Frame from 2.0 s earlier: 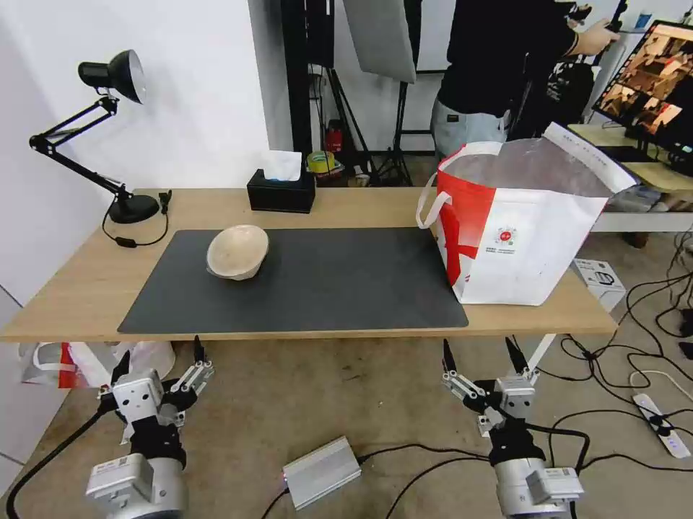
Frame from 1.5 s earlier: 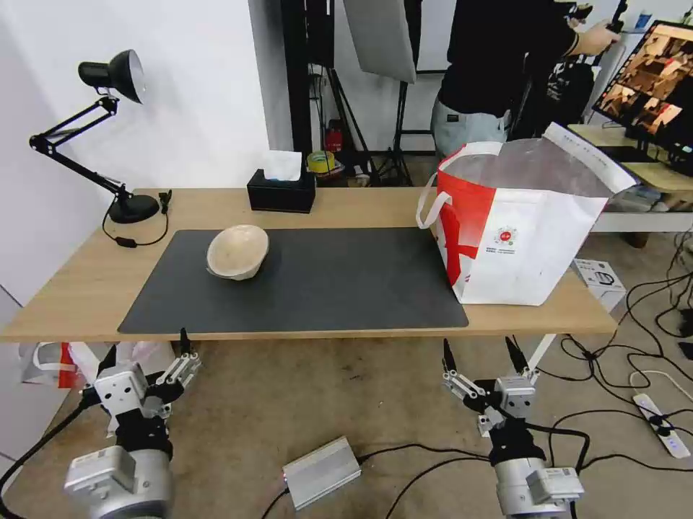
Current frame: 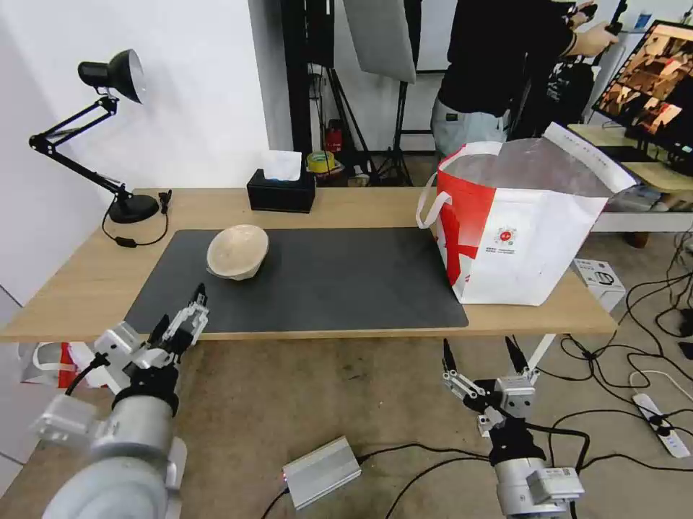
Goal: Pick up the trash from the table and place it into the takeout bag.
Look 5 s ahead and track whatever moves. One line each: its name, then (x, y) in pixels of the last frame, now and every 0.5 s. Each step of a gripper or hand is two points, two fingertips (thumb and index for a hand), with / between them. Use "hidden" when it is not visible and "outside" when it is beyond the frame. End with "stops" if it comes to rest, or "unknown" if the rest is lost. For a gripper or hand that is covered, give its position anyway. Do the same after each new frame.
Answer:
hand on the left: (584, 5)/(591, 16) (592, 4)/(596, 15) (599, 8)/(601, 19) (602, 10)/(603, 22) (604, 13)/(604, 24) (605, 15)/(604, 25) (606, 16)/(604, 26) (607, 18)/(604, 27) (607, 18)/(605, 28) (608, 19)/(606, 29) outside
robot's left gripper: (167, 319)/(202, 284) (172, 294)/(200, 256) (193, 278)/(214, 238) (208, 281)/(226, 241) (212, 280)/(229, 241) (213, 277)/(229, 238) (217, 276)/(232, 238) (213, 281)/(230, 243) (215, 284)/(232, 246) (225, 283)/(242, 246) (225, 283)/(242, 247)

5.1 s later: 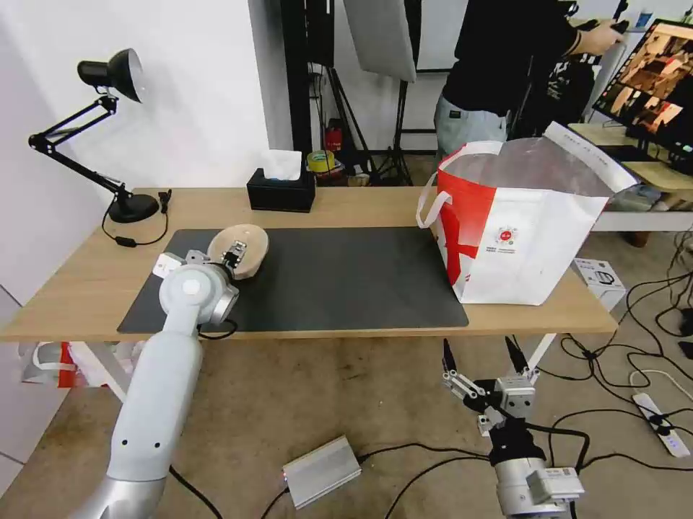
beige paper bowl: (237, 253) (237, 253) (238, 252) (241, 250) (245, 247) (255, 245) (267, 232) (291, 199) (325, 165) (363, 140) (401, 115)
robot's left gripper: (226, 283)/(243, 246) (228, 284)/(246, 248) (228, 283)/(246, 247) (240, 279)/(258, 243) (245, 270)/(256, 250) (245, 260)/(245, 260) (247, 255)/(247, 254) (274, 213)/(275, 213) (304, 174)/(304, 174) (343, 152)/(344, 151) (382, 127)/(383, 127)

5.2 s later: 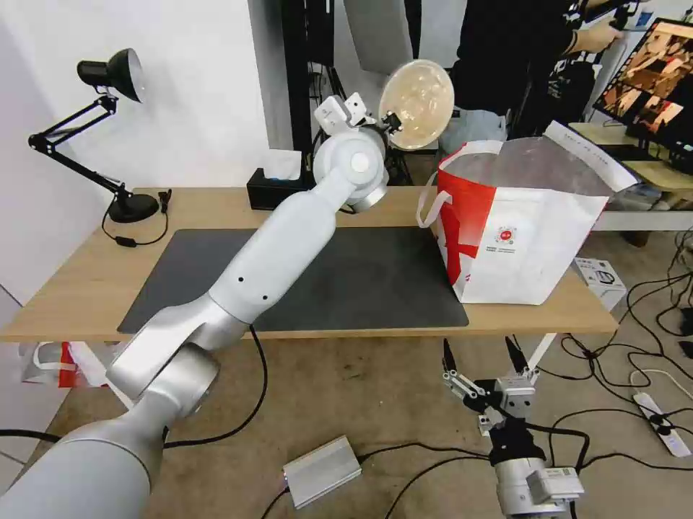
beige paper bowl: (416, 105) (459, 89) (470, 109) (481, 129) (489, 144) (493, 151) (497, 158) hidden hidden hidden hidden
robot's left gripper: (390, 121)/(391, 121) (429, 105)/(430, 105) (452, 104)/(453, 103) (460, 133)/(461, 133) (458, 150)/(459, 150) (460, 158)/(460, 158) (467, 155)/(469, 155) (459, 144)/(489, 145) (456, 129)/(508, 131) (416, 83)/(470, 91) (342, 94)/(394, 105)

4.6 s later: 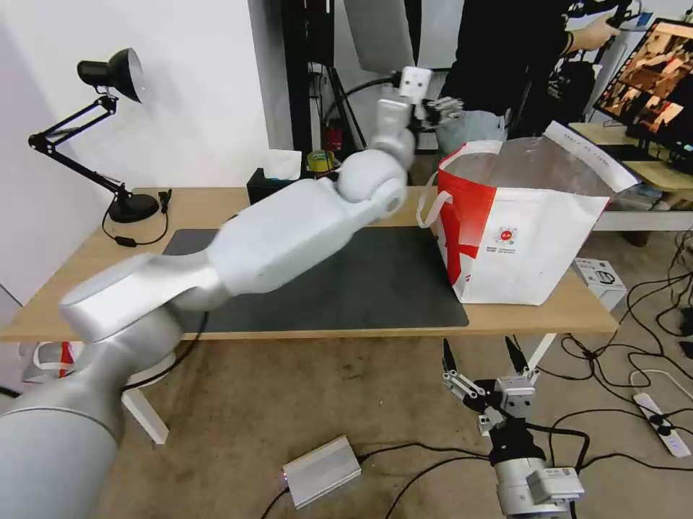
hand on the left: outside outside (614, 0)/(623, 3) (606, 1)/(613, 6) (597, 2)/(602, 12) (589, 6)/(595, 18) (583, 10)/(589, 21) outside outside outside outside
robot's left gripper: (400, 76)/(453, 86) (335, 101)/(388, 111) (291, 125)/(344, 131) (247, 149)/(302, 152) (203, 196)/(266, 201) (186, 262)/(253, 261) (180, 295)/(250, 292) (183, 318)/(254, 314) (191, 338)/(259, 333) (192, 344)/(259, 339) (192, 345)/(258, 340)

